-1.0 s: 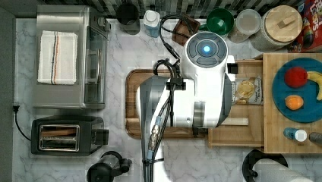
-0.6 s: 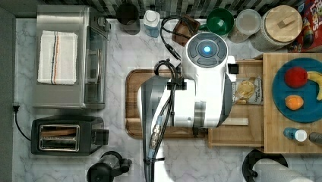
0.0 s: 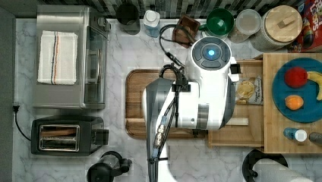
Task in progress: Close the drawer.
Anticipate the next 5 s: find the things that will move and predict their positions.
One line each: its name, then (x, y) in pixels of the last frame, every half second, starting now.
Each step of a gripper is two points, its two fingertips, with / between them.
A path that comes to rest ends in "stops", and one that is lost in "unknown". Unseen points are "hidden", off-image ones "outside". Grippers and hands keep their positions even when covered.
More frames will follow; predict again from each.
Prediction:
wooden drawer with black handle: (237, 103) (237, 103) (237, 103) (237, 103) (237, 103) (237, 103) (239, 103) (245, 103) (262, 103) (283, 103) (291, 103)
bag of potato chips: (241, 92) (241, 92) (241, 92) (241, 92) (241, 92) (241, 92) (243, 92) (248, 92) (265, 92) hidden hidden
cream rectangular stick: (234, 121) (234, 121) (234, 121) (234, 121) (234, 121) (234, 121) (236, 121) (241, 121) (258, 121) hidden hidden
gripper: (202, 91)/(191, 83) (202, 94)/(178, 88) (185, 89)/(170, 88) (178, 93)/(174, 93) (179, 91)/(174, 91) (186, 103)/(182, 104) (194, 105)/(190, 106) (199, 103)/(196, 104) (216, 99)/(212, 100) (239, 98)/(235, 99) (246, 97)/(243, 98)

